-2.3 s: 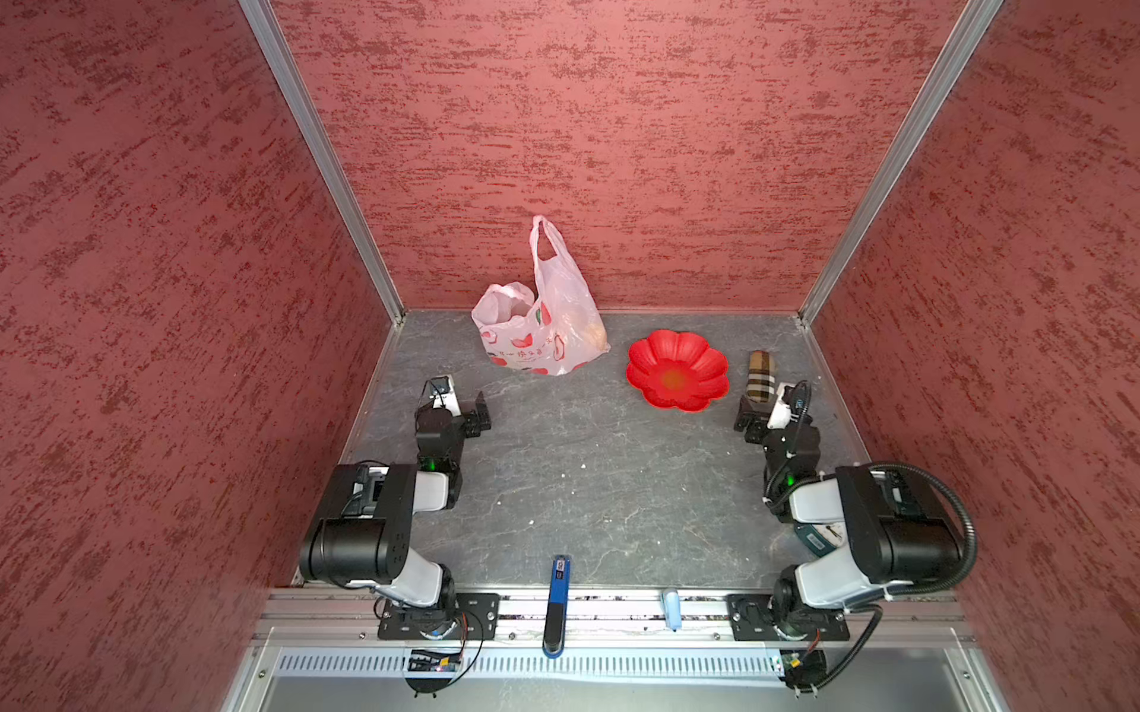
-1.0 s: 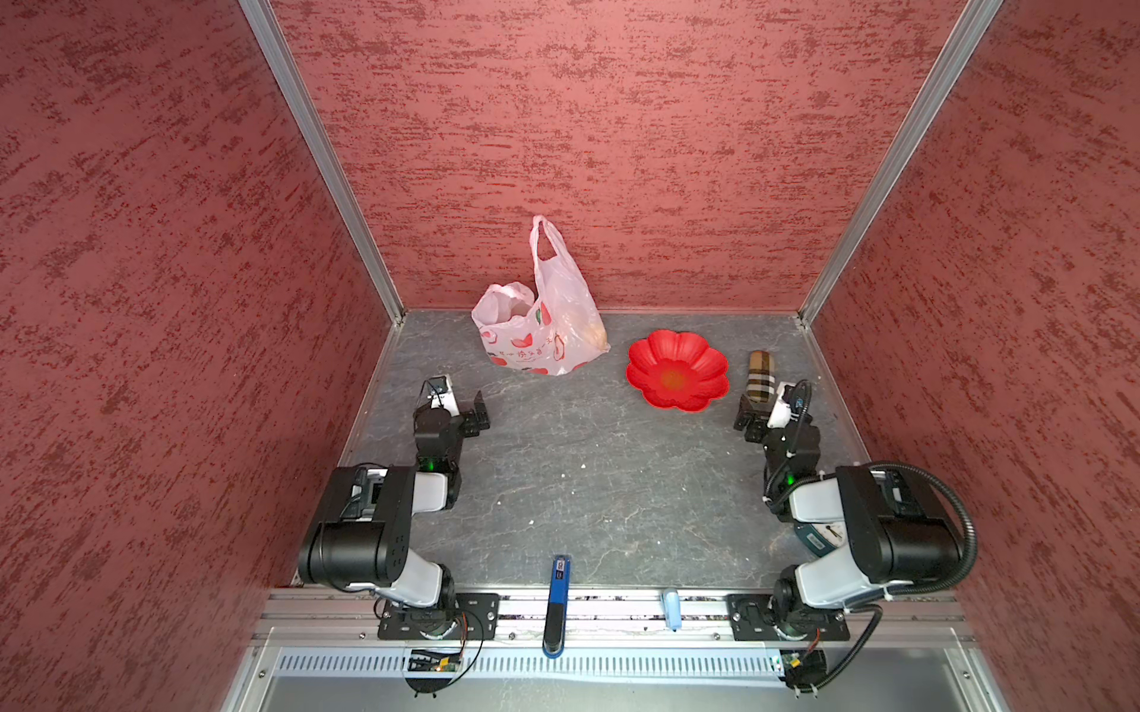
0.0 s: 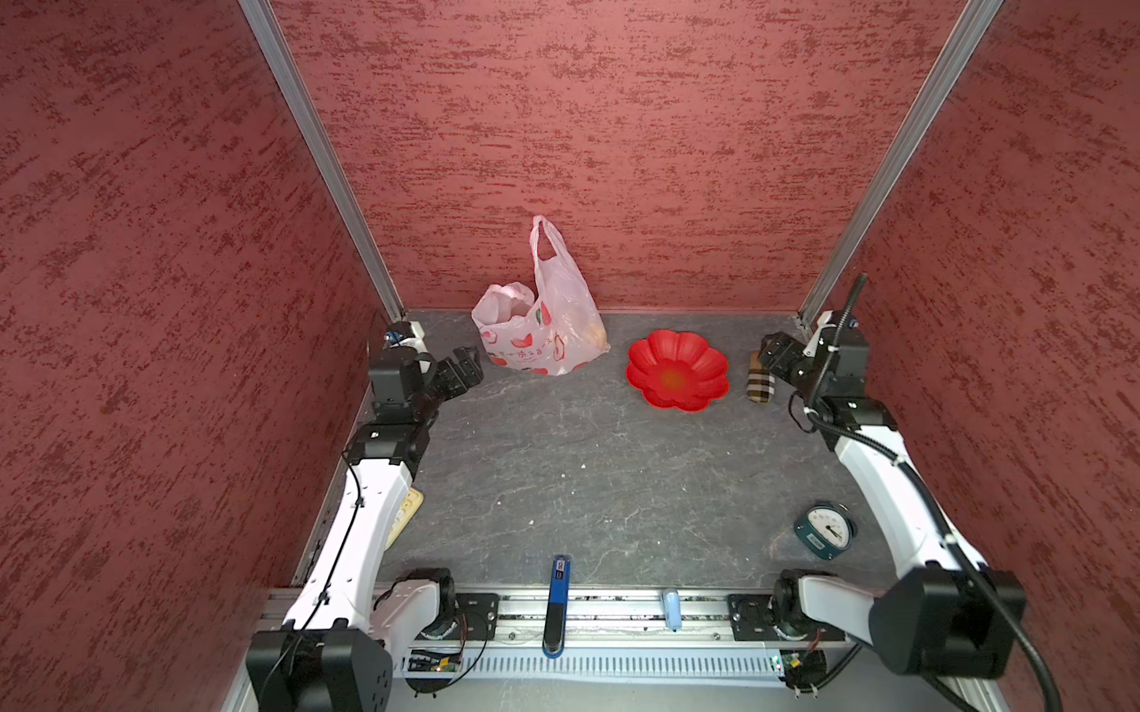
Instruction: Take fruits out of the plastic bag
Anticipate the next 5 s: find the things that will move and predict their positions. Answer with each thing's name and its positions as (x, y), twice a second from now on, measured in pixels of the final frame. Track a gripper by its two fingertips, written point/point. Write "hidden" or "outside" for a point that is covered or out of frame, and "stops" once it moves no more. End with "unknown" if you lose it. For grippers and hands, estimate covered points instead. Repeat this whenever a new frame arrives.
pink plastic bag: (545, 320) (545, 320) (545, 320) (545, 320) (545, 320) (545, 320) (545, 320) (545, 320) (545, 320) (550, 332) (555, 343)
red flower-shaped bowl: (677, 370) (677, 370) (677, 370) (675, 370) (674, 387) (684, 425) (689, 443) stops
robot's left gripper: (436, 366)/(476, 350) (482, 375)/(525, 366) (487, 377)/(529, 370) (486, 378)/(529, 370) (484, 375)/(527, 367) (479, 375)/(523, 368) (467, 359)/(511, 349) (463, 282)/(511, 287) (467, 291)/(506, 310) (491, 291)/(498, 294) (502, 337)/(503, 337)
robot's right gripper: (763, 339)/(795, 358) (730, 379)/(747, 392) (718, 385)/(730, 394) (713, 388)/(717, 391) (715, 395)/(716, 396) (735, 449)/(736, 450) (729, 463)/(738, 472) (736, 434)/(754, 449) (736, 420)/(755, 432) (737, 413)/(756, 425) (722, 396)/(739, 404)

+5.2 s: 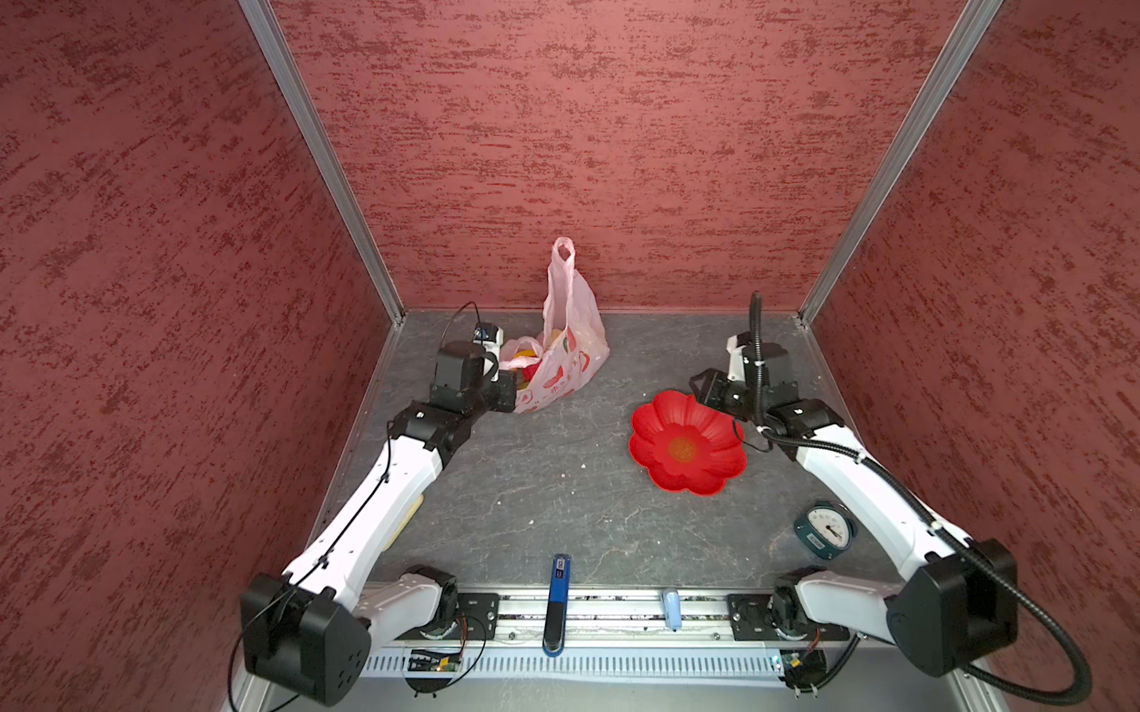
pink plastic bag: (558, 347) (552, 362) (547, 377) (544, 390) (547, 400) (556, 413) (558, 409) (552, 409) stops
beige pear: hidden hidden hidden hidden (558, 404) (559, 424) stops
yellow lemon: hidden hidden hidden hidden (573, 373) (561, 393) stops
round beige fruit: hidden hidden hidden hidden (553, 386) (541, 413) stops
red fruit: (529, 370) hidden hidden hidden (535, 412) (531, 433) (538, 436) stops
yellow banana: (525, 356) hidden hidden hidden (504, 419) (520, 438) (511, 443) stops
robot's left gripper: (507, 374)/(507, 374) (501, 428)/(501, 428) (502, 436)/(502, 436) (493, 436)/(493, 436) (476, 432)/(508, 429) (473, 435)/(522, 437) (490, 466)/(534, 470) (491, 454)/(533, 468) (487, 361)/(539, 366) (507, 398)/(548, 403) (538, 388)/(553, 390)
robot's right gripper: (688, 381)/(706, 387) (587, 351)/(612, 353) (552, 376)/(579, 377) (570, 364)/(587, 366) (601, 390)/(602, 391) (601, 381)/(601, 381) (594, 378)/(595, 378) (588, 377)/(588, 377) (591, 385)/(592, 385) stops

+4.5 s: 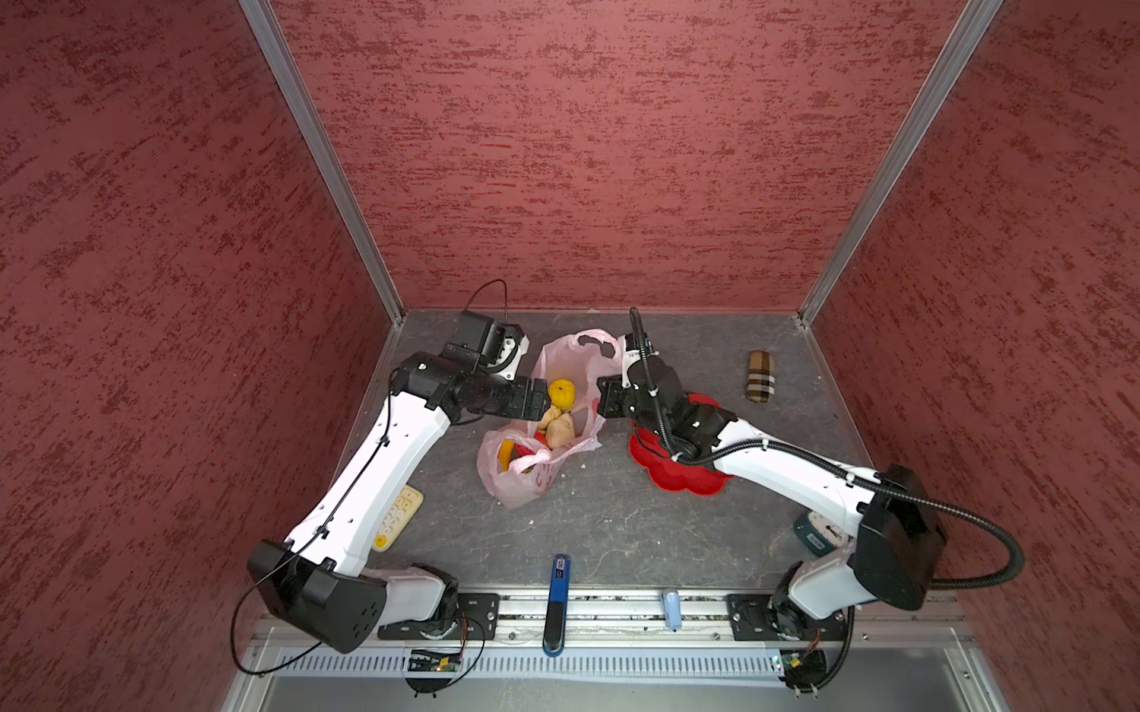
pink plastic bag: (552, 418) (552, 418) (550, 404) (558, 382) (562, 390) (567, 383) (568, 382) (568, 381) (569, 386) (572, 400) (572, 414)
beige pear: (561, 431) (561, 431) (577, 418) (579, 407) stops
yellow lemon: (561, 393) (561, 393) (584, 393) hidden hidden (602, 374) stops
round beige fruit: (549, 418) (549, 418) (558, 409) (575, 379) stops
red fruit: (538, 440) (538, 440) (536, 431) (550, 400) (551, 404) (553, 402) (556, 393) hidden hidden (551, 401) (552, 403)
yellow banana: (509, 449) (509, 449) (531, 420) (532, 393) (535, 392) (531, 396) (540, 386) hidden hidden (535, 392) (538, 395)
robot's left gripper: (507, 398)/(548, 403) (538, 388)/(553, 390) (557, 313)/(565, 315) (566, 284)/(578, 289) (537, 296)/(575, 310) (528, 368)/(574, 388) (514, 398)/(566, 415) (523, 381)/(576, 392) (531, 389)/(552, 392) (501, 426)/(513, 425) (492, 458)/(503, 456)
robot's right gripper: (597, 382)/(598, 382) (597, 383)/(598, 383) (598, 386)/(598, 386) (592, 400)/(592, 400) (603, 409)/(604, 409) (610, 402)/(611, 402) (610, 402)/(611, 402) (610, 400)/(610, 400) (609, 399)/(610, 399) (627, 432)/(628, 432) (624, 454)/(637, 454)

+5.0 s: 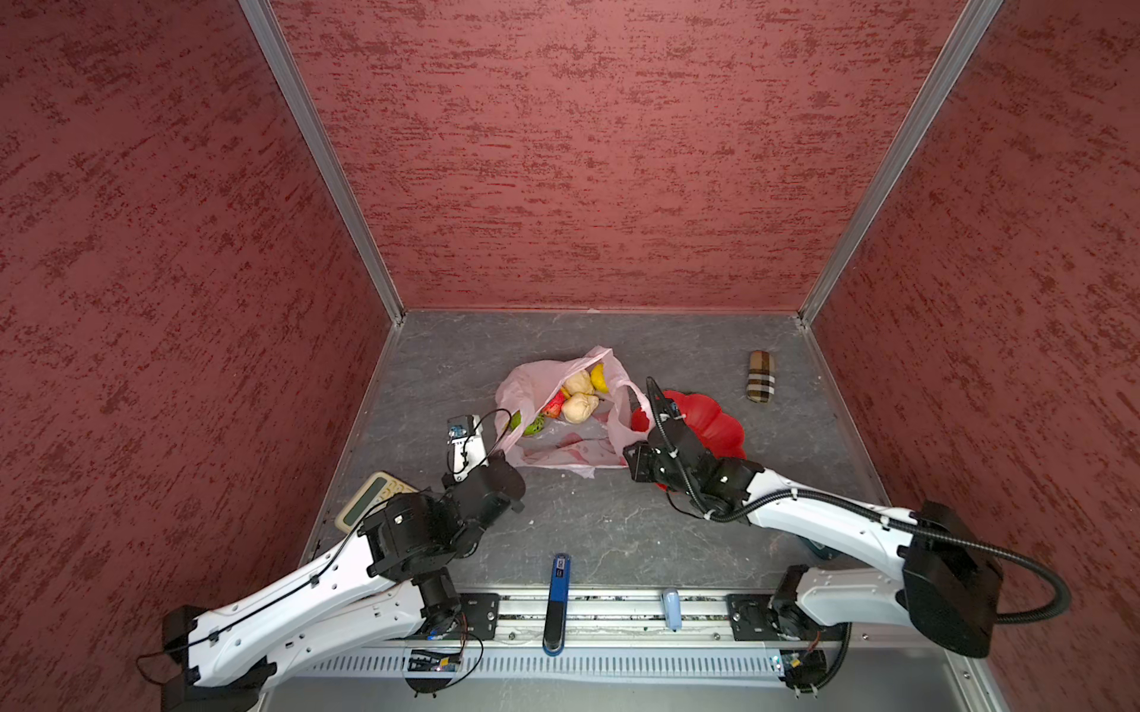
robot's left gripper: (492, 456)/(503, 454) (493, 472)/(504, 470) (500, 465)/(510, 463) (492, 461)/(501, 458) (497, 470)/(507, 467) (504, 476)/(514, 474) (511, 476)/(520, 474) (513, 477)/(522, 476) (512, 478)/(522, 476) (511, 477)/(520, 475) (506, 454)/(515, 452)
robot's right gripper: (623, 453)/(635, 453) (652, 404)/(666, 404) (554, 401)/(564, 399) (574, 427)/(584, 425) (577, 421)/(600, 423) (572, 406)/(594, 416) (572, 399)/(596, 414) (569, 393)/(590, 408) stops

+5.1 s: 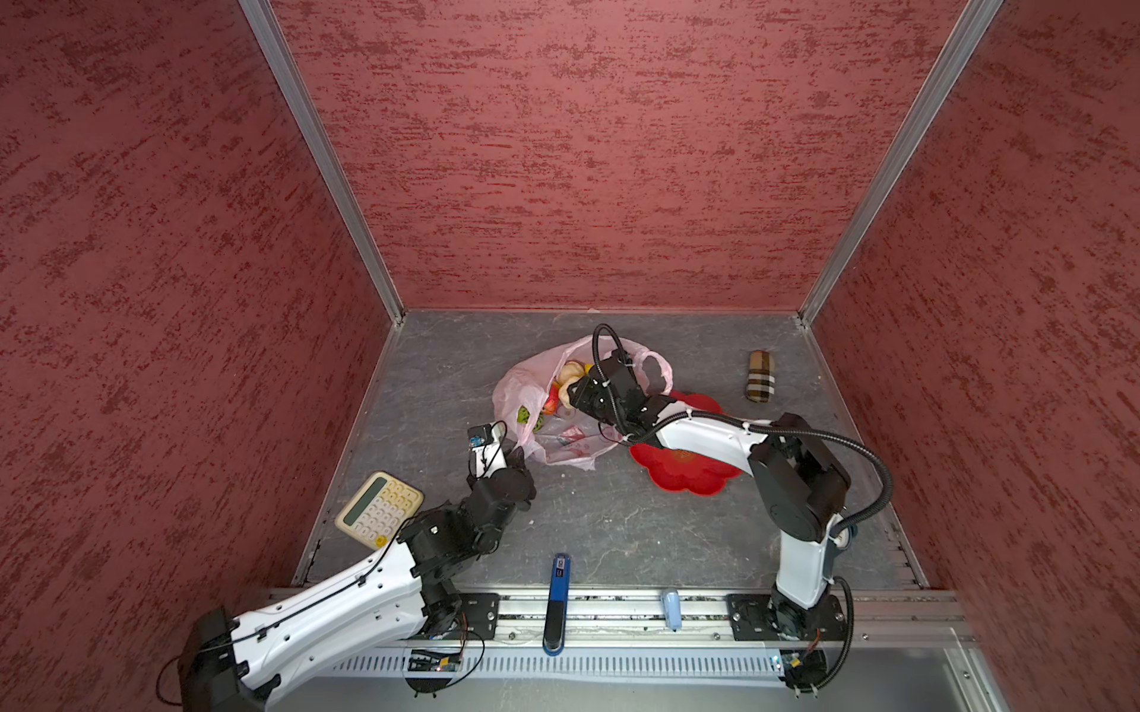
beige pear: (575, 393) (599, 366) (631, 339) (711, 361) (709, 436) (701, 439) (693, 441) (693, 441) (693, 441) hidden hidden
robot's left gripper: (513, 451)/(522, 450) (519, 445)/(528, 443) (519, 444)/(528, 442) (513, 439)/(522, 437) (508, 440)/(517, 438) (507, 441)/(516, 439) (506, 441)/(515, 439) (501, 445)/(510, 443) (494, 473)/(501, 471) (490, 471)/(497, 468) (491, 461)/(498, 458)
robot's right gripper: (570, 389)/(585, 398) (569, 385)/(586, 390) (628, 340)/(647, 342) (719, 371)/(739, 380) (701, 433)/(720, 442) (686, 438)/(704, 446) (680, 430)/(708, 444) (677, 361)/(707, 369) (552, 377)/(577, 373) (562, 414)/(586, 410) (562, 417)/(586, 414)

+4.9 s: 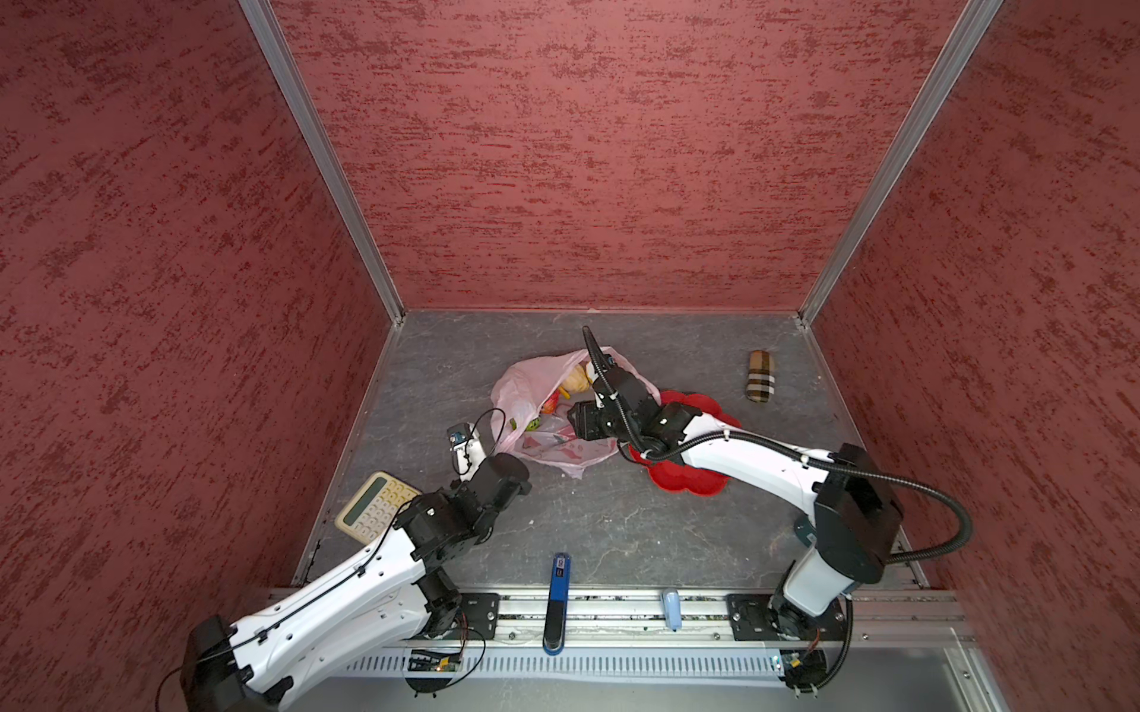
green fruit: (536, 422) (538, 422) hidden hidden hidden hidden hidden (535, 416) (548, 397) (607, 342) (651, 384)
robot's right gripper: (568, 416)/(592, 412) (534, 420)/(562, 417) (521, 419)/(550, 419) (511, 408)/(540, 413) (512, 412)/(541, 418) (508, 410)/(536, 417) (511, 411)/(534, 418) (525, 413)/(549, 418) (527, 405)/(552, 404) (594, 345)/(621, 342) (698, 396)/(726, 405)

